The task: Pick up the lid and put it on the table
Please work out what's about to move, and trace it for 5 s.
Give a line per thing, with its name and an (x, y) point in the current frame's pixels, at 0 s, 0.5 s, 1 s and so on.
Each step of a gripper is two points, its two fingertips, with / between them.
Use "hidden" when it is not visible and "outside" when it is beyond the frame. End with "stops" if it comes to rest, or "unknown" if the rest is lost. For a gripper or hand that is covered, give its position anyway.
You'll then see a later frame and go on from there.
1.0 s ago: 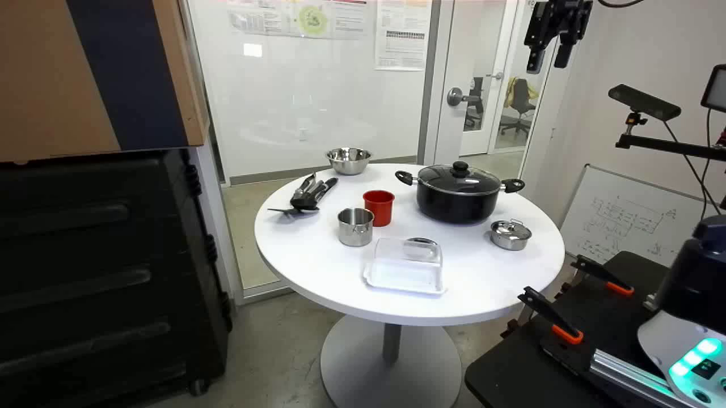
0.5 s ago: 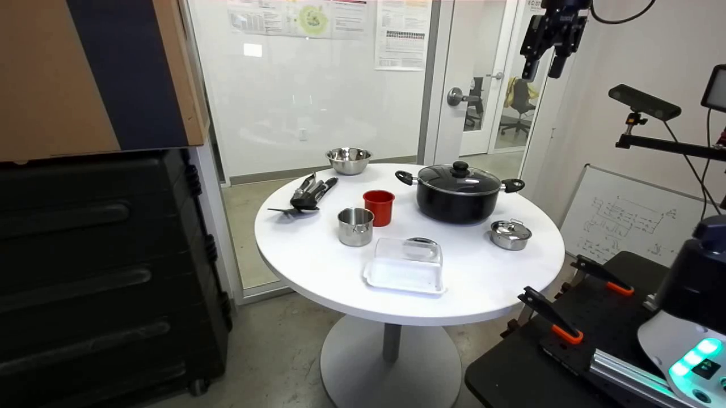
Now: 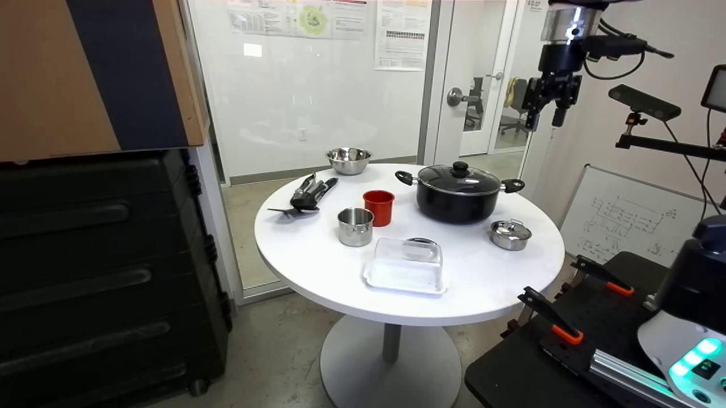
gripper: (556, 125)/(531, 131) (553, 161)/(528, 168) (550, 159)/(525, 167) (548, 179)/(521, 185) (538, 202)/(511, 207) (534, 214)/(507, 219) (529, 220)/(503, 226) (520, 225)/(501, 229) (508, 225)/(505, 225) (508, 225)/(505, 225) (517, 223)/(499, 226)

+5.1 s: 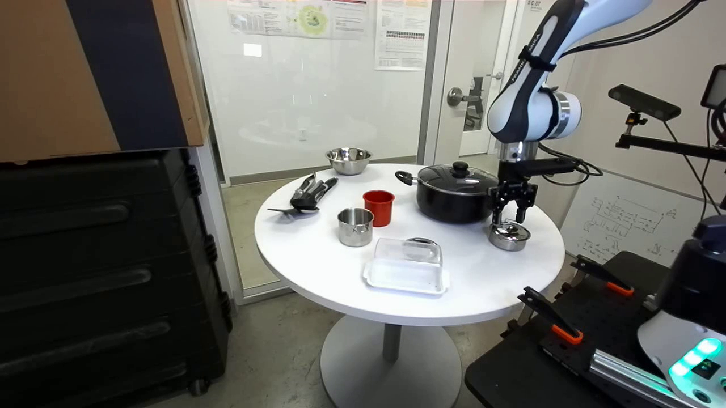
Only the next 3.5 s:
small steel pot lid: (510, 230) (510, 230) (508, 231) (506, 234) (504, 237) (501, 240) (495, 260) (490, 264)
gripper: (518, 223)/(498, 226) (522, 225)/(499, 228) (515, 227)/(505, 228) (511, 226)/(505, 227) (512, 218)/(507, 219) (502, 234)/(498, 236) (498, 255)/(495, 258) (491, 257)/(484, 262)

